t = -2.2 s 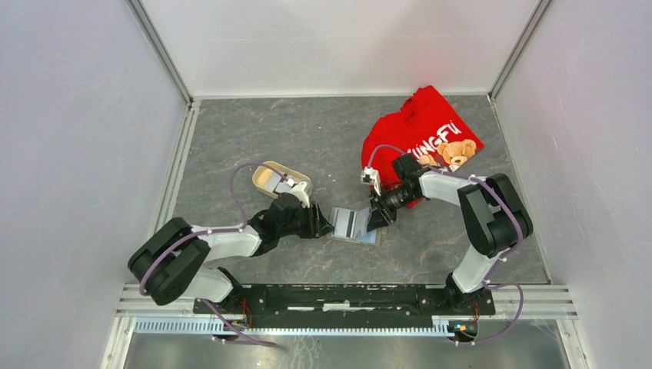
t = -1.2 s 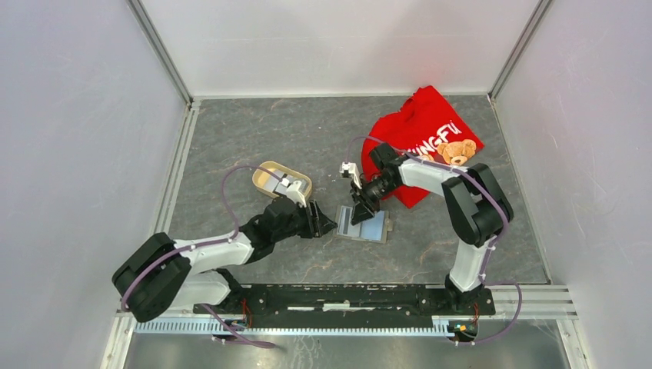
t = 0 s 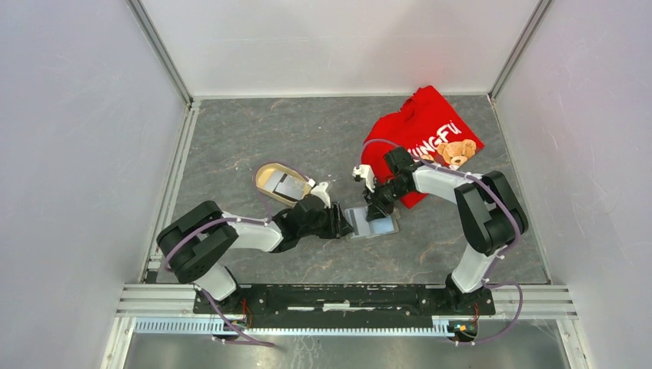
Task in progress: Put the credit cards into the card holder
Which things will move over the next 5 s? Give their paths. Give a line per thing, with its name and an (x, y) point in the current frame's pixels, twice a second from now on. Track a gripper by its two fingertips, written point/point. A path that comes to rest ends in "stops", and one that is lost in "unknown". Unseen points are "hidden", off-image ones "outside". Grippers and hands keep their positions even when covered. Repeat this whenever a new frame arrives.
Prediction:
robot's left gripper: (343, 228)/(352, 229) (310, 182)/(334, 187) (269, 156)/(293, 160) (272, 173)/(289, 177) (275, 180)/(289, 181) (277, 186)/(289, 187) (285, 188)/(293, 188) (279, 186)/(291, 186) (280, 185)/(292, 186) (289, 186)/(299, 185) (285, 181)/(297, 181)
robot's right gripper: (367, 218)/(368, 216) (381, 198)/(382, 189) (380, 195)/(384, 173) (379, 206)/(382, 186) (379, 208)/(381, 188) stops

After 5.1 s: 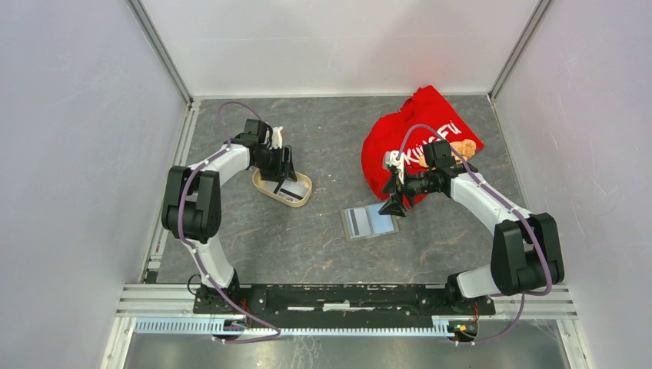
beige oval tray: (283, 187) (283, 187) (283, 187) (287, 188) (291, 190) (299, 195) (307, 199) stops
silver card with black stripe: (292, 190) (292, 190) (292, 190) (297, 192) (302, 194) (310, 199) (319, 203) (321, 203) (320, 202) (318, 188) (340, 198)
silver card with black stripe: (277, 186) (277, 186) (277, 186) (281, 187) (284, 189) (292, 194) (299, 197) stops
robot's left gripper: (283, 181)/(296, 180) (282, 181)/(296, 181) (286, 184)/(299, 183) (287, 184)/(300, 184) (295, 186)/(305, 186) (304, 188)/(311, 187) (312, 192)/(316, 190) (319, 192)/(322, 190) (322, 197)/(323, 196) (315, 183)/(315, 183) (338, 204)/(338, 204)

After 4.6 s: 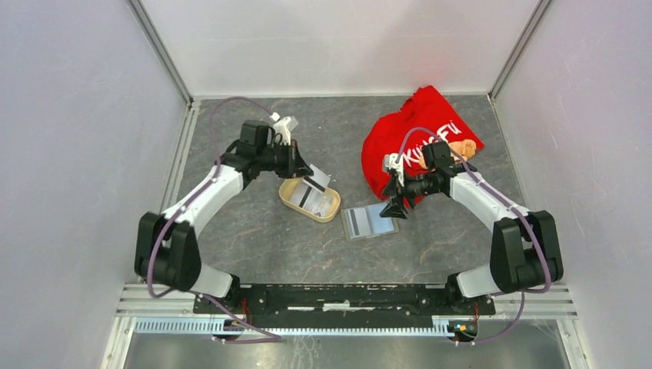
silver card with black stripe: (317, 178) (350, 208) (374, 229) (376, 224) (378, 219) (379, 213) (380, 212) (381, 214) (380, 218) stops
robot's left gripper: (313, 174)/(313, 174) (351, 220)/(351, 220) (374, 217)/(374, 217) (373, 208)/(375, 213) (338, 208)/(352, 217) (341, 224)/(356, 226) (339, 224)/(356, 224) (343, 221)/(353, 221) stops
robot's right gripper: (380, 214)/(381, 195) (384, 221)/(384, 192) (380, 229)/(379, 207) (379, 220)/(379, 220) (381, 218)/(381, 218) (381, 213)/(381, 213) (382, 213)/(382, 213) (381, 216)/(381, 216) (379, 222)/(379, 222) stops

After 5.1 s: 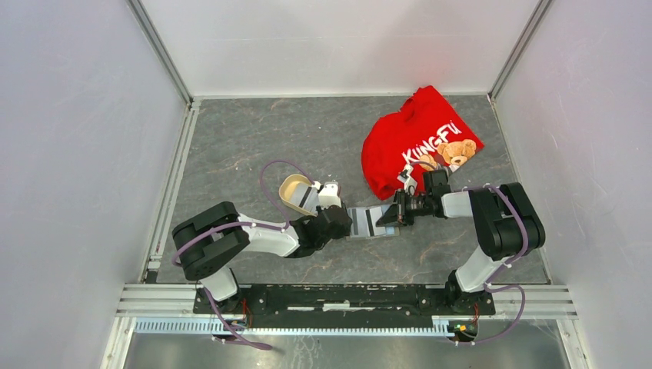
open card holder with clear sleeves: (371, 221) (371, 222) (371, 222) (372, 222) (374, 219) (372, 220) (370, 223) (369, 225) (369, 226) (369, 230) (373, 237)
silver card with black stripe: (378, 220) (377, 220) (375, 220) (373, 221) (372, 217) (369, 220) (367, 222) (366, 224) (365, 225) (362, 229) (363, 236)
robot's right gripper: (377, 224)/(377, 224) (377, 222)/(377, 222) (375, 222)/(375, 222) (371, 223)/(374, 224) (369, 220)/(376, 218) (364, 228)/(375, 216) (366, 239)/(372, 220) (367, 242)/(371, 222) (371, 237)/(376, 218) (368, 242)/(371, 231) (371, 236)/(373, 224)

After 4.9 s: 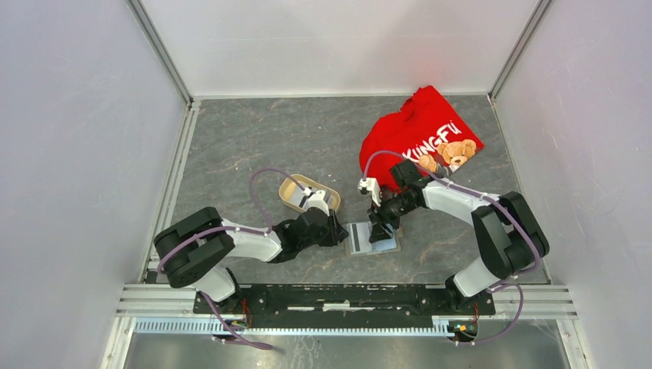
robot's left gripper: (343, 232)/(347, 232) (345, 233)/(349, 233) (348, 234)/(351, 234) (337, 214)/(351, 217) (308, 182)/(329, 188) (314, 196)/(331, 202) (316, 197)/(331, 202) (323, 202)/(336, 206) (310, 194)/(326, 199) (310, 195)/(326, 199) (316, 198)/(331, 203)
robot's right gripper: (370, 240)/(372, 228) (371, 230)/(371, 230) (368, 235)/(368, 235) (377, 219)/(377, 215) (372, 213)/(373, 188) (377, 217)/(379, 195) stops

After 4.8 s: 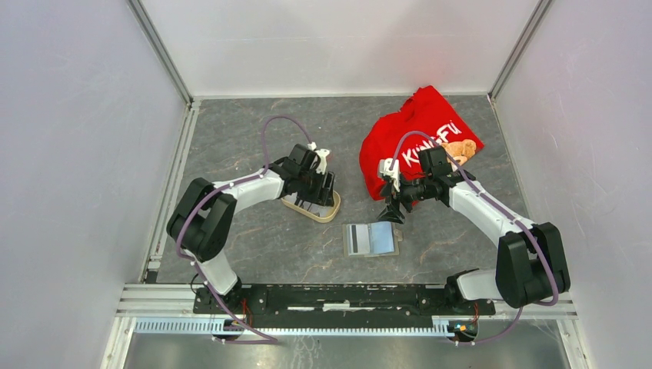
silver printed card: (320, 206) (320, 206) (322, 206) (323, 206) (328, 210) (332, 214) stops
robot's left gripper: (318, 200)/(332, 204) (314, 196)/(329, 200) (314, 199)/(327, 202) (311, 197)/(324, 201) (321, 202)/(330, 204) (332, 210)/(338, 210) (326, 203)/(333, 204) (305, 189)/(319, 194) (300, 195)/(314, 201) stops

